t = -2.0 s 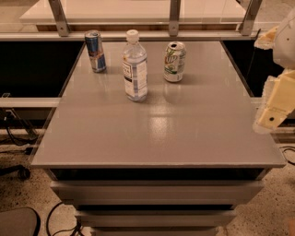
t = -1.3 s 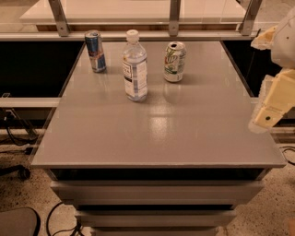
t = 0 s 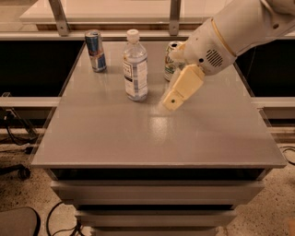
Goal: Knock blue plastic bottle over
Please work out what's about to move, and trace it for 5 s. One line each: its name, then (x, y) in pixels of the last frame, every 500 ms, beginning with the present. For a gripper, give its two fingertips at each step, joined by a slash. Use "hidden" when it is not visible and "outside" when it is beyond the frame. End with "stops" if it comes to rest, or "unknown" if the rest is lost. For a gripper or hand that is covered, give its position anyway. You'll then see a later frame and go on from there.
robot gripper: (162, 110)/(170, 55) (162, 111)/(173, 55) (159, 110)/(180, 57) (157, 110)/(184, 57) (153, 107)/(181, 57) (145, 107)/(171, 59) (140, 106)/(164, 61) (137, 104)/(159, 61) (133, 99)/(152, 62) (129, 92)/(144, 64) (125, 86)/(136, 66)

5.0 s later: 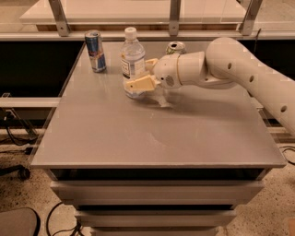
clear plastic bottle with blue label: (133, 66) (133, 64) (132, 62) (136, 64) (143, 70) (148, 70) (148, 64) (142, 59) (132, 63) (124, 76) (117, 85)
robot gripper: (125, 86)/(136, 66) (125, 86)/(136, 65) (124, 85)/(136, 64) (128, 88)/(140, 65) (134, 94)/(146, 71) (138, 96)/(151, 72) (142, 92)/(153, 69) (141, 86)/(149, 64) (136, 86)/(141, 64) (134, 95)/(135, 72) (129, 102)/(131, 79)

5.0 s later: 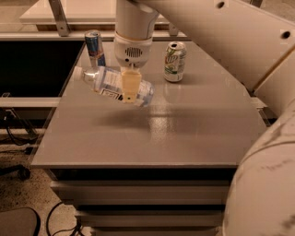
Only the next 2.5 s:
clear plastic bottle with blue label: (117, 85) (112, 94) (109, 100) (107, 104) (106, 107) (105, 109)
robot gripper: (129, 102)/(131, 79) (124, 110)/(126, 87) (121, 116)/(122, 92) (119, 120)/(120, 96) (118, 125)/(118, 94) (117, 129)/(118, 90)

